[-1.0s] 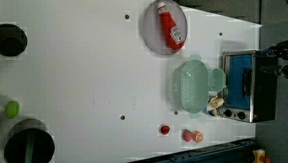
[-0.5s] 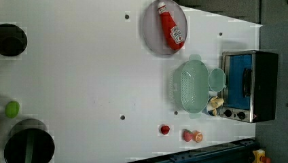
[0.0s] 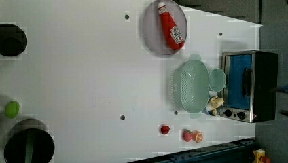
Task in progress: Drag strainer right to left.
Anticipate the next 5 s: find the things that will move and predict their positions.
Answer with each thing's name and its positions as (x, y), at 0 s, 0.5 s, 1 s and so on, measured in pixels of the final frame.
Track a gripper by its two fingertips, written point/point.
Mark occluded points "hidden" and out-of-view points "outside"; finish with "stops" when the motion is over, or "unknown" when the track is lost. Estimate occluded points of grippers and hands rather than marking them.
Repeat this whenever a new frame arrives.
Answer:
green oval strainer: (191, 86) (191, 86) (191, 86) (191, 86) (187, 89) (180, 88) (168, 89) (155, 92) (142, 89) (129, 86) (116, 89)
black robot gripper: (284, 77)/(269, 90) (208, 81)/(216, 99) (193, 78)/(198, 97) (183, 79)/(183, 99) (171, 84)/(172, 103) (168, 80)/(169, 100) (157, 83)/(159, 103) (142, 83)/(143, 104) (126, 79)/(127, 101) (113, 76)/(114, 99) (97, 81)/(99, 104)

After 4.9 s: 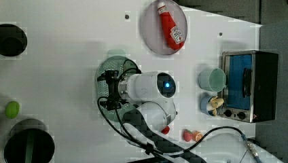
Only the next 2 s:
black robot gripper: (99, 79)/(100, 103) (94, 85)/(98, 109) outside outside outside

